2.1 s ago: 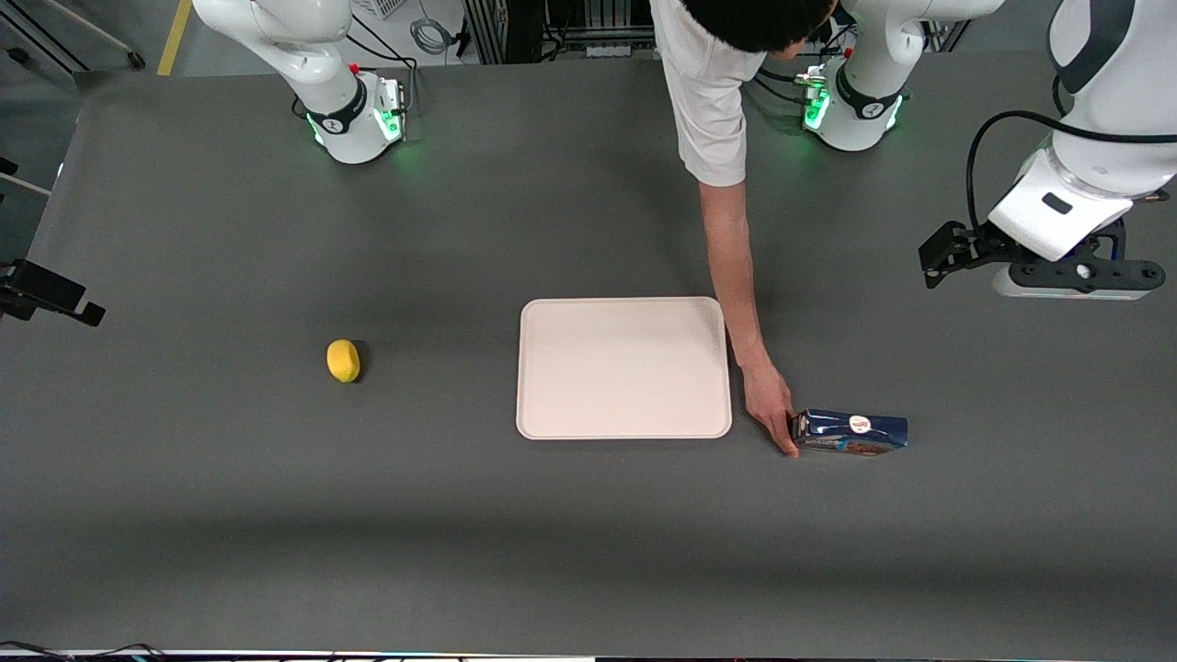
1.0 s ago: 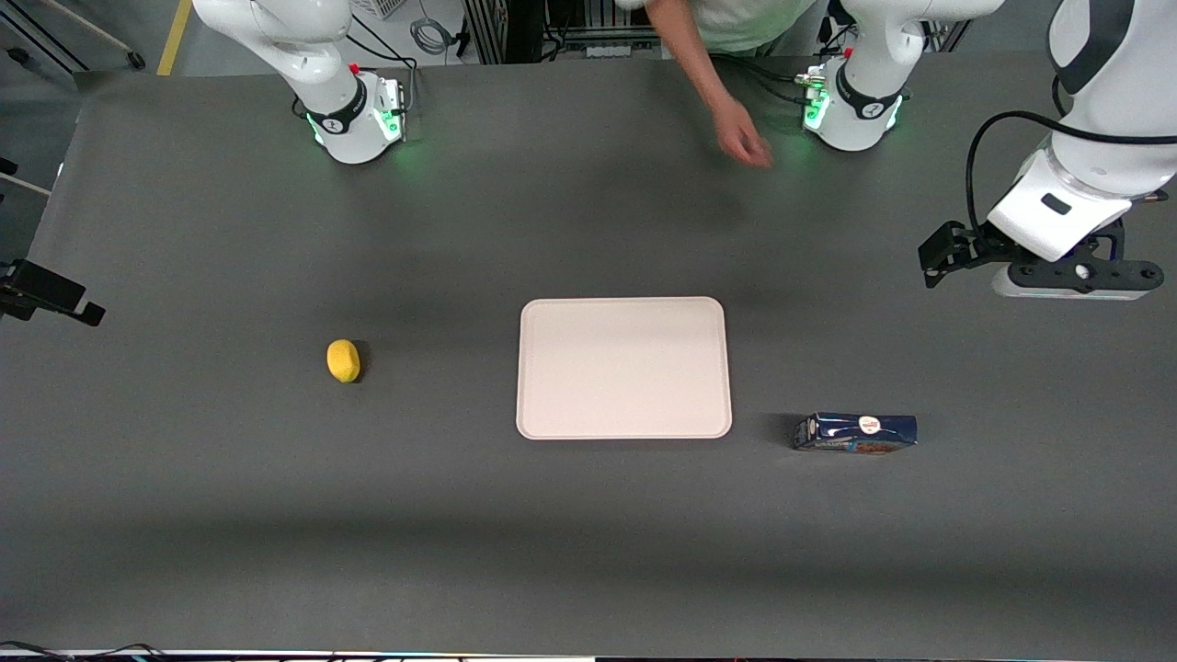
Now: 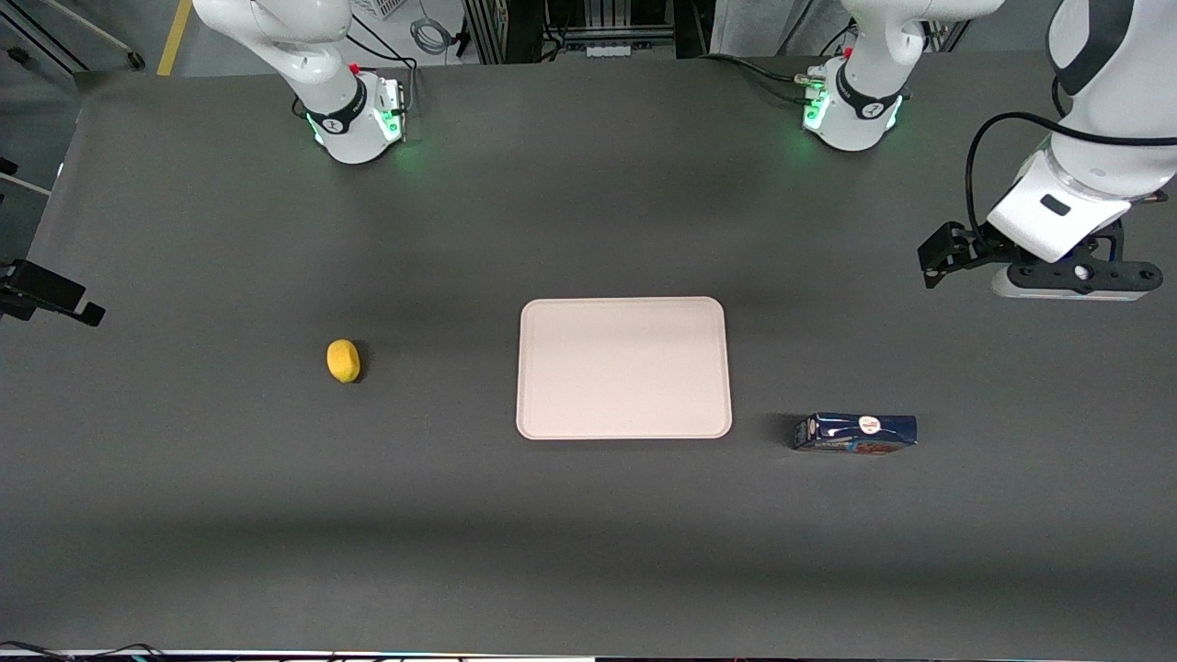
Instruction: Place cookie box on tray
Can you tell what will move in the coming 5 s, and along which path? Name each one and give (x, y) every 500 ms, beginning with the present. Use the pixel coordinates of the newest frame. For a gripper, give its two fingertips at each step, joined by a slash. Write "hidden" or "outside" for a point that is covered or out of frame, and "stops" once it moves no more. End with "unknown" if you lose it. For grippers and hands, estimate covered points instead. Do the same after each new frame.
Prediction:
right gripper: (1008, 287)/(1081, 289) (1006, 289)/(1080, 291) (1005, 289)/(1079, 291) (1004, 291)/(1078, 292) (1002, 293)/(1076, 295) (996, 298)/(1070, 302) (995, 302)/(1069, 305) (999, 310)/(1070, 305) (1009, 347)/(1058, 303) (955, 374)/(975, 319) (911, 409)/(920, 358)

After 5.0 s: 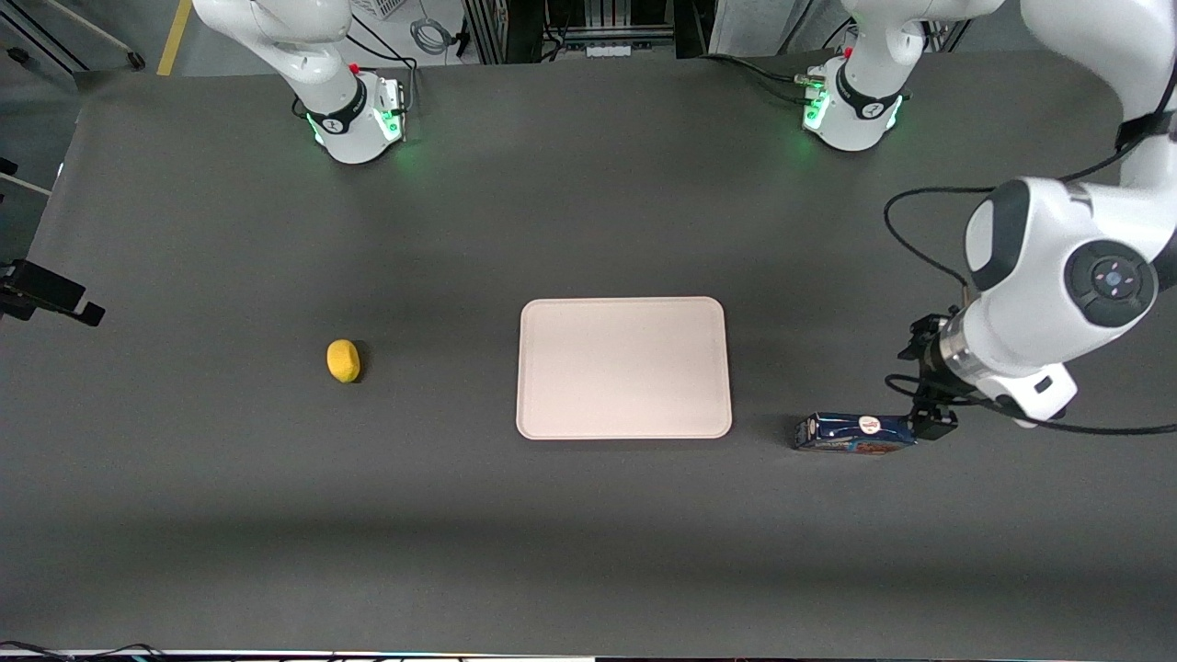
blue cookie box: (857, 432) (857, 432) (857, 432) (857, 432) (857, 436) (866, 446) (904, 413) (923, 353) (850, 338) (720, 340) (678, 355)
right gripper: (914, 406)/(923, 355) (881, 441)/(887, 395) (865, 450)/(870, 408) (857, 453)/(862, 411) (855, 449)/(861, 421) (864, 459)/(871, 430) (902, 427)/(913, 396) (929, 367)/(937, 334) (860, 345)/(860, 320) (706, 338)/(740, 338) (663, 351)/(694, 353)

